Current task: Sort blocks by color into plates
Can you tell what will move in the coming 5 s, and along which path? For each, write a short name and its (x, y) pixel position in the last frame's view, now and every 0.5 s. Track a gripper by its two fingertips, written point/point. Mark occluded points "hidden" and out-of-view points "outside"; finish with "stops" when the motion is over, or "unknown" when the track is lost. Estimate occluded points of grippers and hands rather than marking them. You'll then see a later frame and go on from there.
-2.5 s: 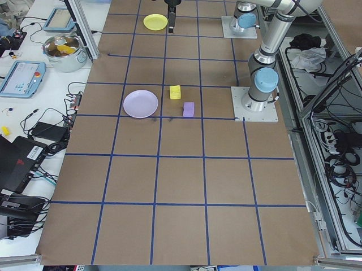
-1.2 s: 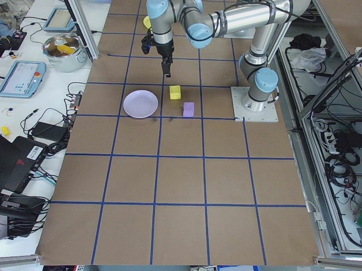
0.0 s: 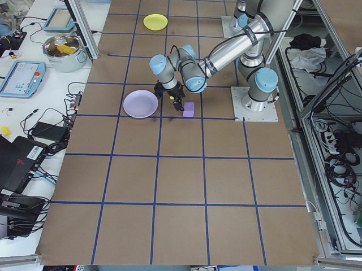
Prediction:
purple block: (189, 110) (189, 110) (189, 109) (175, 106) (162, 103) (151, 101) (145, 102) (142, 104) (141, 105) (139, 106) (138, 107)
robot's left gripper: (182, 110)/(183, 98) (186, 114)/(187, 101) (189, 111)/(189, 108) (189, 109)/(189, 109) (170, 103)/(170, 102) (149, 101)/(149, 100) (145, 102)/(146, 100) (141, 108)/(143, 96) (140, 106)/(142, 94) (144, 89)/(145, 77) (158, 80)/(157, 69)

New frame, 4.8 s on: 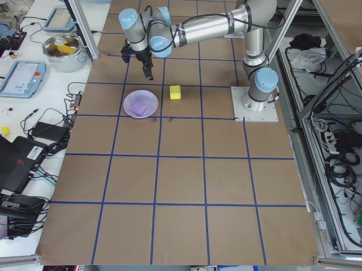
yellow block: (175, 92) (175, 92) (175, 92) (175, 91) (174, 88) (173, 85) (177, 66) (180, 47) stops
robot's left gripper: (152, 79)/(152, 68) (167, 86)/(165, 75) (173, 93)/(171, 82) (175, 95)/(174, 85) (178, 94)/(178, 93) (176, 85)/(176, 85) (183, 63)/(183, 63) (184, 45)/(184, 45) (180, 46)/(180, 43) (180, 49)/(180, 39) (178, 49)/(178, 38)

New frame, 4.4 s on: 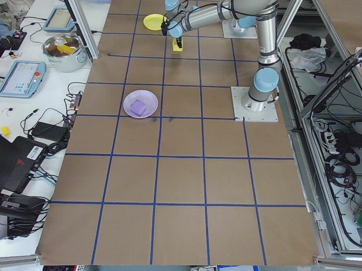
yellow block: (178, 45) (178, 46) (178, 47) (179, 48) (179, 48) (179, 48) (179, 48) (179, 48) (179, 48) (179, 48) (171, 37)
robot's left gripper: (181, 49)/(180, 39) (179, 49)/(179, 39) (169, 48)/(170, 38) (166, 58)/(167, 47) (167, 46)/(167, 35) (169, 29)/(170, 18) (169, 27)/(172, 16) (170, 29)/(173, 19) (172, 35)/(175, 25) stops
robot's right gripper: outside outside outside (162, 2)/outside (172, 19)/(171, 11) (175, 36)/(175, 27) (177, 43)/(177, 35) (179, 48)/(179, 40) (179, 50)/(179, 43) (177, 48)/(177, 48) (173, 44)/(173, 44)

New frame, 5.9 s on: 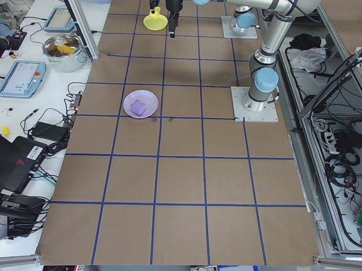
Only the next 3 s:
yellow block: (154, 13) (155, 16) (155, 19) (155, 21) stops
robot's right gripper: (153, 12)/(153, 12) (153, 15)/(153, 14) (154, 19)/(153, 11) (153, 14)/(152, 6) (155, 1)/outside outside outside

